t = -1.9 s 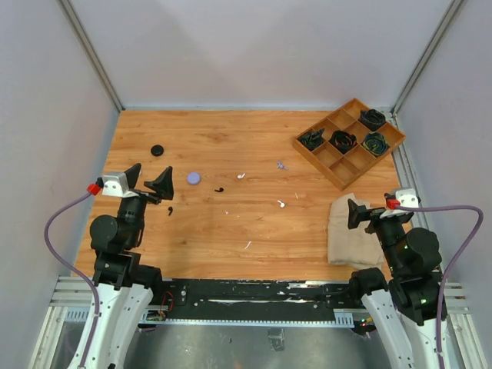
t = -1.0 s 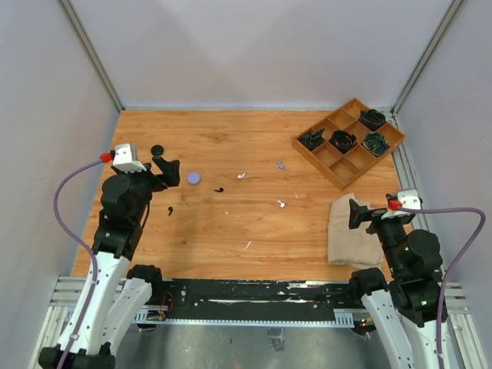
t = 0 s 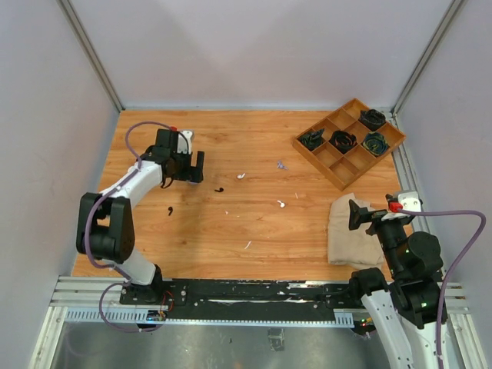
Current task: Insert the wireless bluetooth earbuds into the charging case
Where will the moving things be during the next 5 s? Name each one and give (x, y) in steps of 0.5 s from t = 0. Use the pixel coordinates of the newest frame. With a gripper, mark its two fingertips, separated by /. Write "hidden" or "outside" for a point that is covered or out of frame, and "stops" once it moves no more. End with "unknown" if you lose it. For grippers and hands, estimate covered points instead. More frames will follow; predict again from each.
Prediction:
lavender charging case: (194, 178) (194, 178) (194, 178) (195, 179) (204, 181) (222, 186) (239, 191) (242, 193) (244, 196) (246, 198) (248, 198)
robot's left gripper: (179, 175)/(202, 178) (184, 176)/(202, 181) (186, 177)/(202, 181) (190, 178)/(201, 181) (201, 180)/(213, 182) (221, 183)/(233, 187) (233, 189)/(245, 196) (243, 191)/(253, 202) (244, 192)/(254, 204) stops
robot's right gripper: (351, 199)/(386, 194) (351, 199)/(386, 194) (351, 199)/(386, 194) (350, 199)/(384, 194) (341, 199)/(373, 192) (327, 191)/(356, 182) (307, 184)/(331, 175) (271, 193)/(290, 178) (253, 196)/(267, 185) (247, 200)/(256, 193) (249, 200)/(252, 198)

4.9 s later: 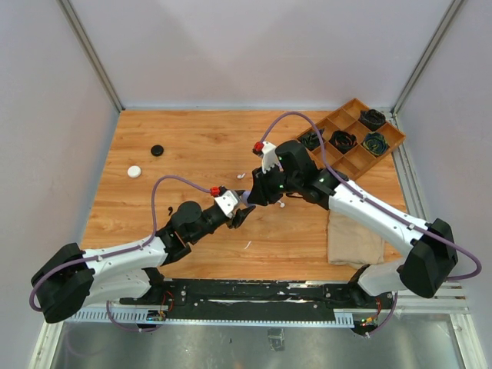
lavender charging case: (248, 198) (249, 199) (252, 203) (255, 207) (258, 211) (256, 212) (256, 212) (253, 211) (244, 207) (241, 203) (239, 201)
robot's left gripper: (246, 192)/(255, 205) (241, 192)/(255, 210) (245, 198)/(253, 216) (253, 207)/(256, 222) (256, 210)/(257, 220) (256, 210)/(257, 219) (256, 210)/(257, 217) (254, 210)/(255, 216) (241, 205)/(243, 211) (238, 200)/(240, 206) (238, 200)/(240, 206)
robot's right gripper: (248, 200)/(252, 197) (250, 201)/(253, 198) (257, 204)/(258, 200) (262, 211)/(263, 206) (261, 213)/(261, 208) (260, 214)/(260, 209) (260, 214)/(260, 209) (258, 217)/(258, 206) (259, 215)/(262, 185) (247, 210)/(251, 177) (242, 205)/(247, 172)

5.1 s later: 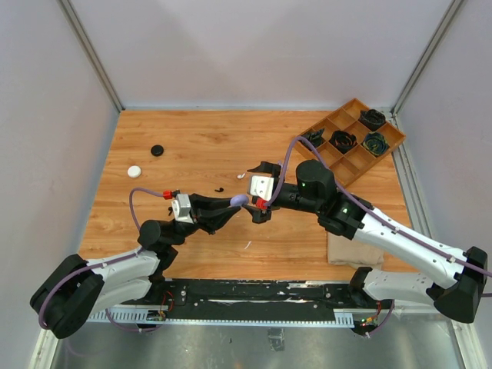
lavender earbud: hidden hidden hidden hidden hidden hidden (283, 167) (283, 167) (286, 170) (295, 180) (303, 197)
robot's right gripper: (242, 204)/(247, 171) (242, 201)/(248, 168) (242, 194)/(251, 161) (246, 185)/(259, 153) (268, 173)/(284, 152) (274, 166)/(287, 152) (280, 163)/(286, 156) (280, 169)/(284, 164) (281, 169)/(284, 166) (290, 178)/(293, 176) (298, 197)/(302, 195)

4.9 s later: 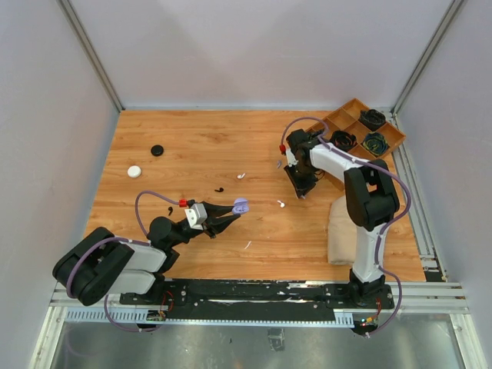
lavender charging case: (241, 206) (241, 206) (241, 206) (241, 207) (241, 207) (242, 204) (246, 193) (250, 186) (250, 184) (249, 182) (247, 180)
robot's left gripper: (238, 208)/(240, 214) (238, 208)/(240, 214) (238, 208)/(240, 214) (238, 208)/(240, 214) (238, 209)/(240, 215) (238, 205)/(241, 211) (242, 194)/(245, 200) (248, 187)/(250, 193) (248, 186)/(250, 192) (246, 184)/(249, 190) (245, 182)/(248, 188)
robot's right gripper: (298, 197)/(302, 195) (299, 200)/(306, 197) (299, 195)/(306, 191) (299, 200)/(305, 196) (300, 200)/(303, 198) (297, 187)/(300, 184) (285, 178)/(289, 176) (270, 179)/(273, 176) (258, 176)/(261, 173) (254, 177)/(257, 174) (247, 181)/(250, 178)

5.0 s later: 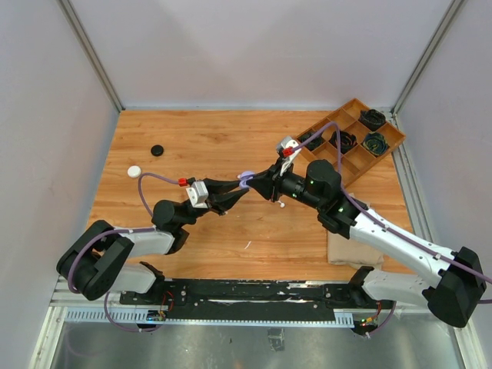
lavender charging case: (247, 180) (246, 178) (243, 180) (240, 186) (237, 191) (235, 194) stops
lavender earbud: hidden hidden (243, 182) (240, 188) (237, 194) (236, 197) stops
lavender earbud: hidden hidden hidden hidden hidden (279, 164) (279, 164) (288, 177) (298, 193) (303, 202) (302, 204)
robot's left gripper: (245, 182)/(248, 188) (244, 181)/(247, 186) (241, 182)/(244, 187) (235, 192)/(238, 197) (233, 195)/(236, 200) (232, 197)/(236, 201) stops
robot's right gripper: (247, 181)/(250, 178) (247, 181)/(253, 174) (247, 177)/(260, 163) (263, 171)/(279, 161) (275, 165)/(288, 160) (279, 162)/(288, 160) (276, 160)/(282, 159) (285, 173)/(288, 172) (298, 193)/(301, 191) (299, 203)/(303, 199) (295, 206)/(302, 199)

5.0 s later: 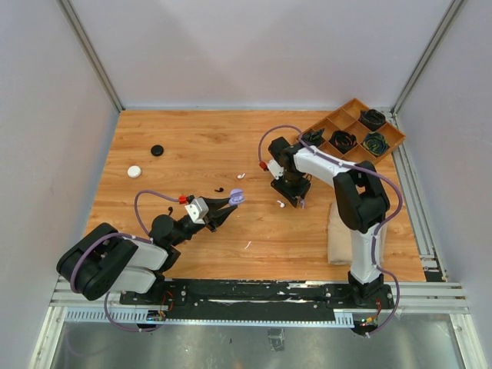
lavender charging case: (236, 197) (236, 197) (237, 197) (237, 198) (239, 199) (242, 195) (244, 191) (242, 189) (241, 188) stops
lavender earbud: (237, 199) (237, 199) (237, 200) (238, 200) (240, 201) (243, 197) (244, 193) hidden hidden hidden hidden
robot's left gripper: (234, 199)/(237, 204) (233, 199)/(237, 204) (234, 200)/(237, 205) (234, 200)/(237, 205) (236, 200)/(239, 206) (240, 196)/(243, 202) (241, 192)/(244, 198) (240, 191)/(243, 196) (240, 190)/(243, 196) stops
robot's right gripper: (295, 206)/(302, 198) (299, 202)/(307, 197) (299, 202)/(305, 199) (300, 203)/(304, 201) (300, 192)/(303, 190) (275, 180)/(278, 178) (254, 187)/(257, 184) (243, 188)/(246, 185) (239, 185)/(242, 181) stops

